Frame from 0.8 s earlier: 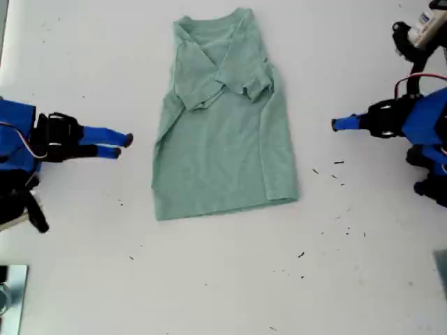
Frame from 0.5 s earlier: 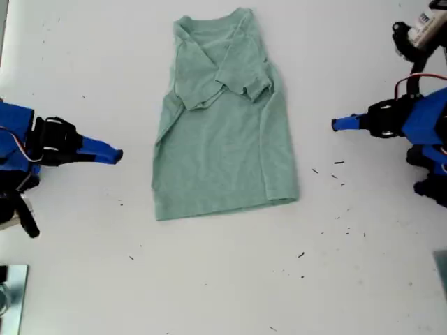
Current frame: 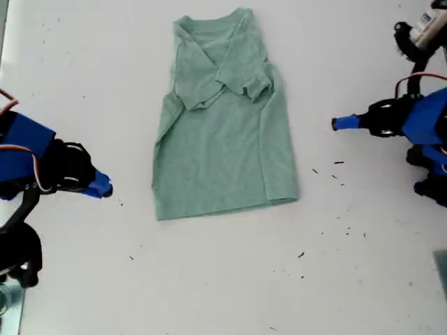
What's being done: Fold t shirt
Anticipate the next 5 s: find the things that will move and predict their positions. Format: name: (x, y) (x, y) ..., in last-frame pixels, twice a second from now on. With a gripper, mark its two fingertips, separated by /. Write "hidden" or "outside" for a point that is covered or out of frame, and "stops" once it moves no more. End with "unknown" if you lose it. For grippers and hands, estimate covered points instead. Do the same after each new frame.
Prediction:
green t-shirt: (223, 126) (223, 126) (217, 127) (211, 129) (218, 124) (220, 123) (220, 123) (220, 123) (220, 123) (220, 123) (221, 152)
robot's left gripper: (106, 196)/(106, 196) (133, 205)/(157, 205) (149, 191)/(158, 190) (145, 180)/(145, 180) (202, 177)/(203, 177) (226, 175)/(246, 177) (142, 143)/(157, 139) (107, 174)/(121, 169) (176, 199)/(200, 203) (200, 209)/(213, 212) (215, 220)/(216, 220)
robot's right gripper: (350, 121)/(339, 122) (348, 125)/(337, 124) (347, 127)/(336, 125) (347, 128)/(336, 126) (347, 128)/(336, 126) (346, 129)/(335, 127) (344, 138)/(333, 137) (338, 146)/(335, 146) (304, 171)/(273, 179) (281, 186)/(260, 191) (277, 196)/(277, 196)

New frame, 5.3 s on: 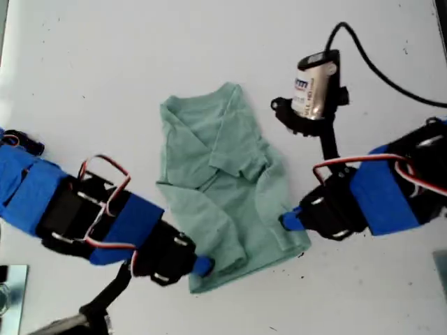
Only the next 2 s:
green t-shirt: (222, 190) (218, 151) (217, 135) (223, 127) (223, 127)
robot's left gripper: (207, 269)/(207, 270) (194, 168)/(194, 168) (162, 113)/(180, 105) (116, 132)/(123, 122) (121, 162)/(129, 159)
robot's right gripper: (287, 216)/(287, 217) (250, 124)/(250, 124) (267, 65)/(237, 69) (346, 89)/(327, 84) (347, 127)/(329, 126)

